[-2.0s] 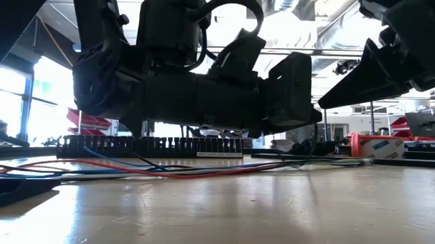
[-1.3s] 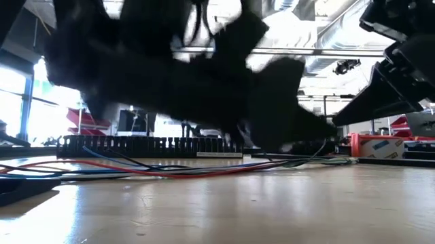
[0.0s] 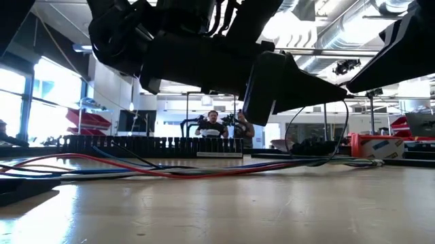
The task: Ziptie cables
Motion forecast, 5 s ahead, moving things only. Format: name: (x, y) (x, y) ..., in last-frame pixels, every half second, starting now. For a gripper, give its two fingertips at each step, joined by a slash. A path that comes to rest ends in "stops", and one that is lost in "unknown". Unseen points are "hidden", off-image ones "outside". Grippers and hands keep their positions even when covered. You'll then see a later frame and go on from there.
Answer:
multicolored cable bundle: (190, 167) (190, 167) (190, 167) (190, 168) (190, 168) (190, 168) (186, 169) (162, 172) stops
black zip tie: (317, 132) (317, 130) (318, 132) (315, 134) (319, 134) (321, 135) (330, 136) (350, 155) (359, 160) stops
robot's left gripper: (337, 90)/(344, 94) (343, 87)/(346, 88) (339, 99)/(339, 99) (332, 112)/(332, 112) (342, 115)/(342, 115) (342, 115)/(342, 115) (321, 136)/(321, 136) (298, 162)/(298, 162) (301, 159)/(301, 159) (305, 162)/(305, 162) (306, 161)/(306, 161)
robot's right gripper: (348, 89)/(348, 89) (348, 89)/(348, 89) (365, 100)/(365, 100) outside (380, 97)/(359, 88) (351, 122)/(346, 117) outside outside outside (354, 147)/(341, 136) (327, 167)/(319, 160)

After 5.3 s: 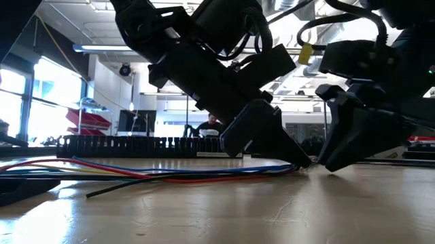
multicolored cable bundle: (160, 174) (158, 175) (159, 175) (160, 175) (160, 175) (162, 175) (164, 174) (166, 174) (196, 160) (207, 144) (202, 99)
black zip tie: (357, 162) (357, 164) (357, 163) (357, 161) (357, 161) (355, 161) (351, 161) (347, 161) (347, 121) (349, 91) (320, 62)
robot's left gripper: (307, 161)/(307, 161) (297, 169)/(297, 169) (287, 142)/(289, 145) (215, 109)/(223, 110) (169, 143)/(171, 147) (169, 155)/(168, 155) (182, 144)/(180, 144) (213, 87)/(210, 86) (241, 90)/(246, 84) (278, 131)/(294, 123) (245, 126)/(245, 126)
robot's right gripper: (326, 168)/(321, 164) (363, 179)/(363, 179) (367, 171)/(363, 169) (346, 126)/(322, 118) (360, 135)/(328, 131) (332, 127)/(305, 120) (322, 152)/(304, 144) (329, 170)/(327, 169) (336, 81)/(335, 81) (345, 48)/(345, 48) (351, 13)/(351, 13)

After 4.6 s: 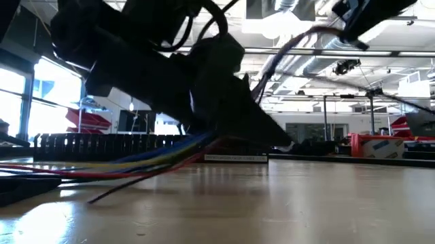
multicolored cable bundle: (207, 141) (200, 88) (180, 62) (169, 89) (175, 93) (196, 114) (188, 99) (163, 56) (160, 10) (199, 17) (178, 58)
black zip tie: (350, 86) (313, 56) (228, 101) (153, 104) (173, 96) (222, 134) (297, 99) (351, 36) (252, 48) (160, 57) (158, 83)
robot's left gripper: (274, 146)/(290, 141) (219, 104)/(220, 104) (89, 66)/(89, 66) (123, 68)/(123, 68) (170, 54)/(168, 50) (240, 12)/outside (208, 52)/(233, 57) (204, 43)/(213, 48) outside outside (125, 73)/(125, 73)
robot's right gripper: (344, 41)/(344, 41) (350, 17)/(350, 17) (286, 59)/(286, 59) (279, 16)/(279, 16) outside outside outside outside outside (312, 63)/(312, 63) (272, 76)/(272, 76)

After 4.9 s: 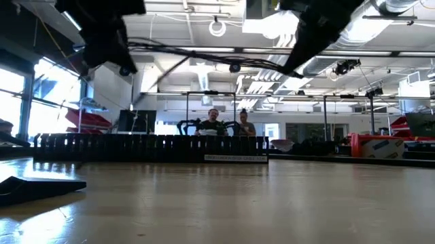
multicolored cable bundle: (180, 52) (168, 83) (155, 114) (154, 125) (155, 132) (156, 138) (155, 145) (153, 152) (146, 154) (189, 157) (230, 161)
black zip tie: (160, 78) (148, 102) (135, 127) (139, 138) (148, 145) (156, 153) (167, 122) (178, 81) (169, 77) (188, 56) (265, 64)
black slotted cable duct: (151, 148) (151, 148) (151, 148) (151, 148) (150, 148) (150, 148) (149, 148) (149, 148) (141, 148) (184, 150) (232, 152)
robot's left gripper: (139, 67)/(139, 67) (76, 96)/(76, 96) (46, 130)/(46, 130) (35, 136)/(32, 139) (35, 108)/(36, 115) (0, 96)/(7, 103) (79, 100)/(86, 99) (99, 115)/(104, 116) (127, 113)/(130, 109) (117, 94)/(119, 86) (129, 62)/(130, 50)
robot's right gripper: (284, 73)/(284, 73) (246, 96)/(246, 96) (250, 107)/(250, 107) (256, 114)/(256, 114) (264, 118)/(264, 118) (265, 119)/(265, 119) (278, 140)/(277, 139) (292, 152)/(282, 148) (249, 148)/(248, 147) (307, 181)/(307, 181) (413, 130)/(404, 131)

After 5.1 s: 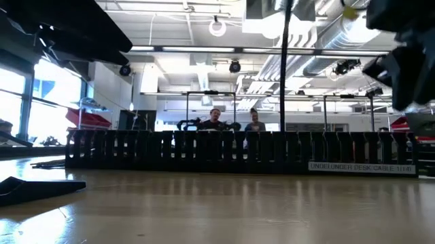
long black duct cover: (347, 159) (347, 159) (347, 159) (347, 159) (347, 159) (344, 156) (305, 129) (257, 96) (228, 94) (231, 98) (232, 94)
robot's left gripper: (131, 60)/(132, 47) (138, 62)/(141, 50) (139, 62)/(141, 50) (139, 61)/(141, 49) (139, 60)/(141, 47) (146, 37)/(147, 19) (148, 29)/(148, 10) outside (102, 44)/(102, 44) (90, 74)/(90, 74) (98, 86)/(98, 86)
robot's right gripper: (417, 107)/(401, 112) (313, 102)/(317, 100) (315, 147)/(323, 144) (317, 170)/(321, 167) (308, 174)/(308, 171) (304, 168)/(302, 169) (273, 144)/(272, 145) (222, 85)/(225, 94) (180, 103)/(190, 109) (188, 106)/(196, 112) (191, 103)/(198, 110)

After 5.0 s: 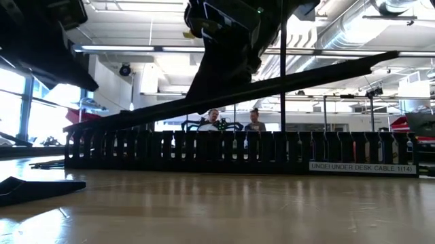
multicolored cable bundle: (238, 161) (239, 161) (240, 161) (244, 161) (247, 161) (247, 161) (248, 161) (249, 161) (252, 161) (257, 161) (258, 161)
black zip tie: (283, 68) (282, 68) (281, 68) (284, 68) (301, 170) (321, 187) (318, 188) (325, 190) (340, 187) (349, 185) (352, 184)
black slotted cable duct: (241, 152) (242, 152) (243, 152) (248, 152) (252, 152) (253, 152) (254, 152) (255, 152) (259, 153) (263, 153) (265, 153)
long black duct cover: (232, 94) (234, 94) (236, 94) (242, 99) (251, 126) (253, 129) (254, 131) (256, 131) (259, 130) (263, 129) (265, 128)
robot's left gripper: (98, 86)/(98, 86) (109, 89)/(109, 89) (108, 113)/(108, 113) (117, 126)/(117, 126) (116, 135)/(116, 135) (128, 114)/(128, 114) (124, 130)/(124, 130) (124, 122)/(124, 122) (127, 117)/(127, 117) stops
robot's right gripper: (191, 103)/(198, 110) (188, 98)/(197, 106) (189, 103)/(197, 111) (194, 105)/(202, 113) (206, 136)/(210, 137) (207, 123)/(208, 124) (333, 107)/(312, 110) (390, 118)/(355, 126) (398, 128)/(359, 133) (434, 119)/(376, 131) (416, 90)/(372, 101)

